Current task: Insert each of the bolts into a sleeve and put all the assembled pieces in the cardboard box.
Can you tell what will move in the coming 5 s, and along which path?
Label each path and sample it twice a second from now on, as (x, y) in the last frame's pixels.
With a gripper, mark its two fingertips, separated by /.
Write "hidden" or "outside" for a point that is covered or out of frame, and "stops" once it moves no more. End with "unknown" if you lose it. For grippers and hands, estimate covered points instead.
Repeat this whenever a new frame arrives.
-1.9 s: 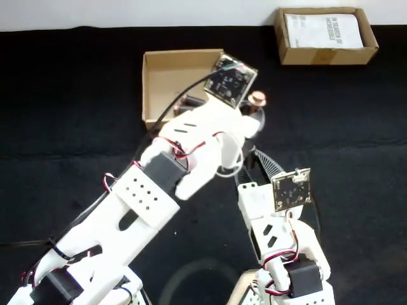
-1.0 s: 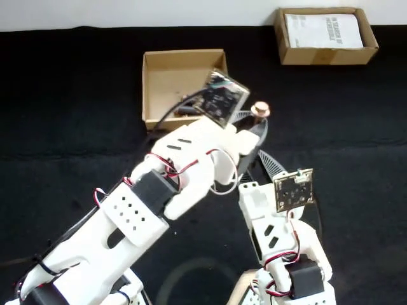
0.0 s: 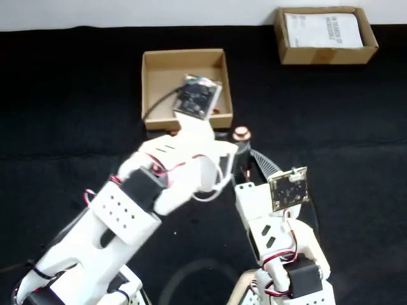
copper bolt: (244, 152) (262, 151) (250, 111) (217, 91) (200, 96) (201, 93) (207, 85) (206, 86) (204, 90) (201, 94) (201, 93)
black sleeve: (244, 158) (262, 151) (250, 113) (216, 92) (199, 95) hidden (203, 79) (201, 83) (198, 88) (195, 92) (196, 91)
left gripper: (231, 134)/(246, 144) (170, 159)/(192, 173) (93, 155)/(102, 159) (68, 158)/(77, 162) (74, 162)/(82, 164) stops
right gripper: (235, 153)/(251, 150) (252, 144)/(272, 143) (241, 107)/(259, 103) (208, 92)/(221, 82) (193, 101)/(198, 88) (189, 102)/(194, 91) (181, 104)/(189, 95) (172, 115)/(178, 104) (163, 128)/(166, 114) (153, 141)/(155, 125) (155, 139)/(155, 125)

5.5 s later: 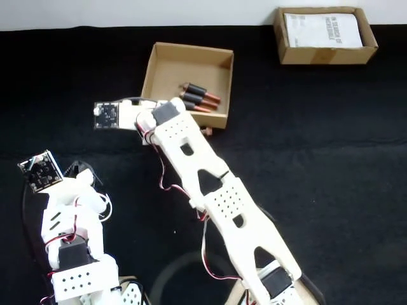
left gripper: (76, 161)/(83, 163) (78, 162)/(86, 164) (81, 163)/(89, 166) (85, 167)/(93, 169) (91, 174)/(99, 176) (128, 139)/(139, 143) (171, 130)/(179, 141) (186, 125)/(192, 140) (188, 124)/(193, 138) stops
right gripper: (156, 137)/(156, 126) (187, 104)/(192, 94) (217, 72)/(227, 62) (236, 53)/(248, 43) outside outside outside outside outside outside outside

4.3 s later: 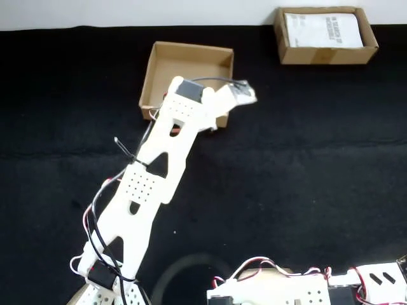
left gripper: (188, 124)/(192, 137) (189, 124)/(192, 138) (190, 124)/(192, 139) (190, 124)/(192, 139) (189, 123)/(191, 136) (189, 121)/(189, 134) (189, 119)/(189, 131) (188, 118)/(189, 129) (188, 117)/(188, 126) (187, 117)/(186, 124) (191, 113)/(192, 119)

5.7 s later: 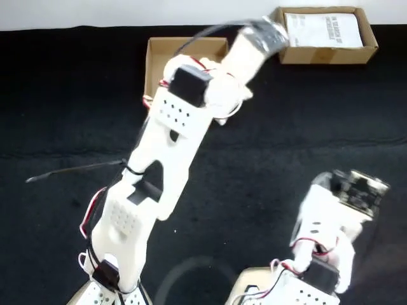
copper bolt: hidden (237, 98) (237, 130) (246, 123) (247, 124) (249, 119) (247, 129) (253, 149) (254, 154) (257, 146) (259, 115)
black sleeve: (337, 180) (270, 171) (251, 174) (249, 173) (248, 166) (243, 166) (243, 166) (253, 162) (255, 159) (257, 149) (258, 118)
left gripper: (212, 97)/(218, 103) (230, 98)/(238, 103) (233, 124)/(242, 128) (242, 114)/(254, 119) (242, 112)/(254, 116) (245, 105)/(259, 110) (244, 116)/(257, 120) (245, 138)/(259, 143) (234, 147)/(251, 158) (202, 162)/(217, 176) (139, 159)/(148, 165)
right gripper: (328, 173)/(345, 177) (261, 166)/(277, 168) (242, 171)/(258, 168) (240, 170)/(256, 167) (238, 162)/(254, 159) (233, 163)/(249, 161) (233, 163)/(249, 161) (246, 158)/(261, 156) (246, 154)/(262, 153) (247, 143)/(265, 141) (248, 113)/(266, 108)

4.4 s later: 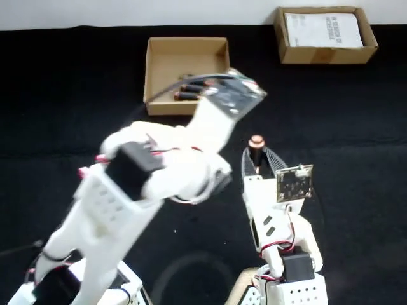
copper bolt: (257, 152) (258, 121) hidden hidden hidden hidden hidden (198, 94) stops
black sleeve: (256, 155) (258, 124) hidden hidden hidden hidden hidden (194, 93) stops
left gripper: (214, 162)/(230, 178) (151, 160)/(162, 167) (125, 161)/(133, 164) (117, 161)/(125, 164) (113, 165)/(121, 168) (113, 167)/(121, 170) (113, 167)/(121, 170) (113, 167)/(121, 170) (113, 169)/(122, 172) (113, 181)/(121, 183) (109, 210)/(118, 212)
right gripper: (247, 149)/(265, 147) (248, 119)/(266, 115) (236, 84)/(252, 78) (208, 74)/(221, 66) (194, 84)/(202, 74) (192, 93)/(198, 80) (193, 89)/(202, 78) (211, 68)/(223, 65) (251, 39)/(260, 37) (279, 57)/(288, 57) (278, 166)/(284, 165)

